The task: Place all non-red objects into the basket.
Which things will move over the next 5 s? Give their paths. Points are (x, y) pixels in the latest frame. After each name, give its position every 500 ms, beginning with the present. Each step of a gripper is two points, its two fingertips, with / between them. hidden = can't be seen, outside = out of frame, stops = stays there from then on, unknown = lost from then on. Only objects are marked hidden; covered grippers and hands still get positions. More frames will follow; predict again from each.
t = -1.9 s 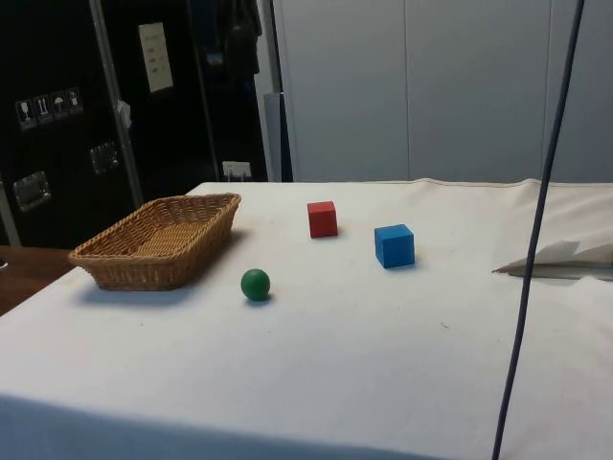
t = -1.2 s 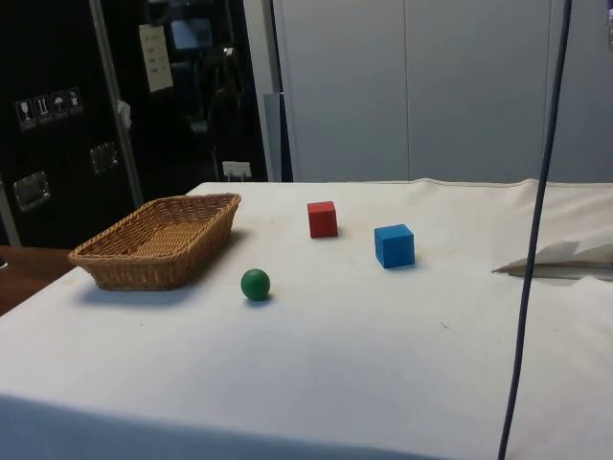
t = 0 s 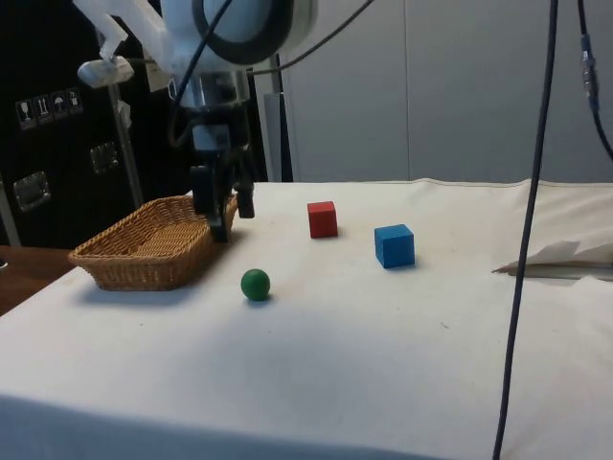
green ball: (255, 285) (255, 285) (255, 285) (255, 289) (249, 278) (237, 244) (227, 203) (201, 172) (181, 160) (162, 172) (159, 200)
black robot gripper: (221, 240)/(246, 215) (230, 267)/(254, 242) (239, 295)/(262, 270) (244, 303)/(261, 283) (241, 292)/(254, 275) (228, 259)/(242, 243) (217, 218)/(234, 203) (190, 185)/(208, 172) (170, 172)/(189, 160) (148, 183)/(170, 172) (148, 213)/(168, 198)

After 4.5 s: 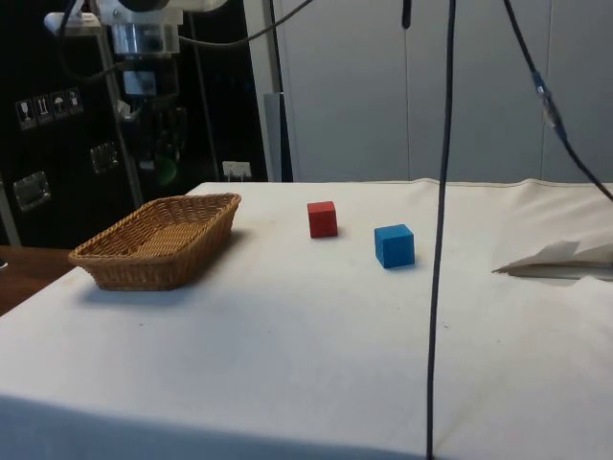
green ball: (162, 172) (159, 200) (158, 228) (167, 234) (176, 240) (183, 245) stops
black robot gripper: (148, 183)/(170, 172) (148, 213)/(168, 198) (147, 241)/(166, 226) (145, 227)/(171, 212) (142, 213)/(176, 198) (143, 195)/(183, 181) (159, 172)/(198, 160) (178, 158)/(214, 148) (199, 151)/(232, 141) (218, 144)/(249, 135) (239, 138)/(264, 130)

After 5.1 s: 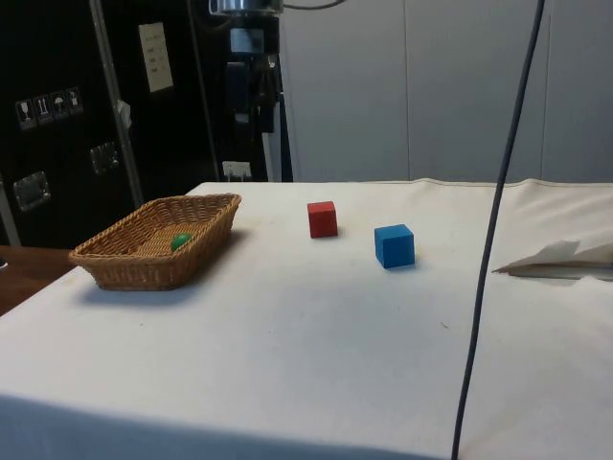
black robot gripper: (243, 137)/(267, 129) (271, 150)/(288, 143) (288, 155)/(300, 147) (309, 165)/(316, 154) (330, 174)/(333, 161) (346, 186)/(345, 171) (361, 198)/(357, 182) (376, 210)/(368, 193) (385, 222)/(375, 203) (392, 236)/(382, 216) (397, 248)/(386, 229)

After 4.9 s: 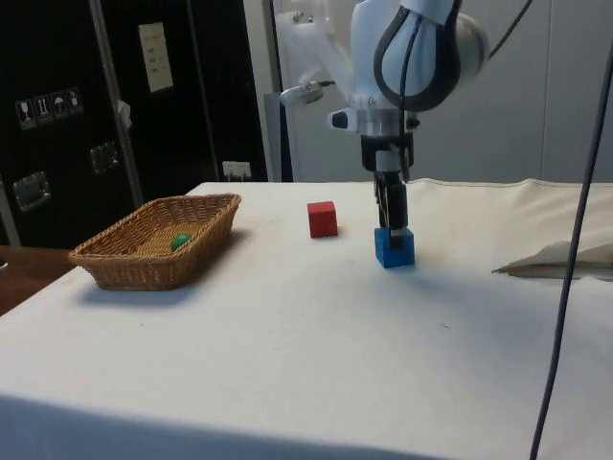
blue cube: (395, 246) (395, 246) (395, 248) (381, 231) (358, 207) (330, 180) (300, 164) (272, 160) (245, 159) (220, 164) (204, 172)
black robot gripper: (397, 247)/(386, 228) (398, 253)/(388, 234) (398, 254)/(391, 238) (384, 235)/(379, 221) (359, 210)/(358, 197) (329, 182)/(331, 172) (298, 166)/(302, 157) (269, 162)/(275, 154) (241, 161)/(250, 152) (216, 167)/(226, 157) (198, 174)/(211, 164)

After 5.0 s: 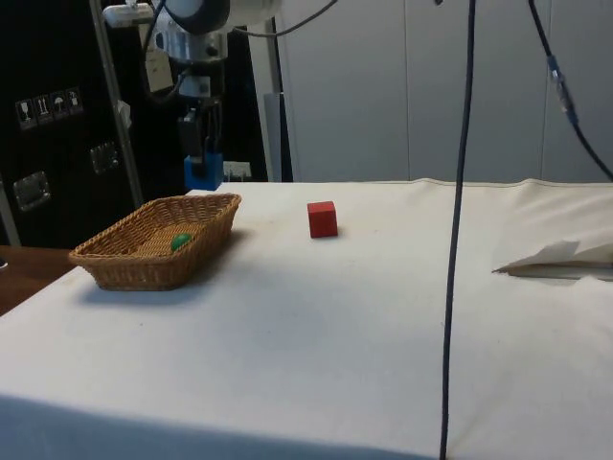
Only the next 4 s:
blue cube: (204, 172) (189, 173) (182, 192) (183, 229) (180, 229) (176, 229) stops
black robot gripper: (198, 174)/(211, 164) (182, 176)/(196, 166) (175, 195)/(190, 183) (174, 216)/(193, 200) (178, 208)/(199, 193) (182, 200)/(205, 186) (192, 193)/(218, 179) (213, 188)/(239, 174) (230, 184)/(257, 170)

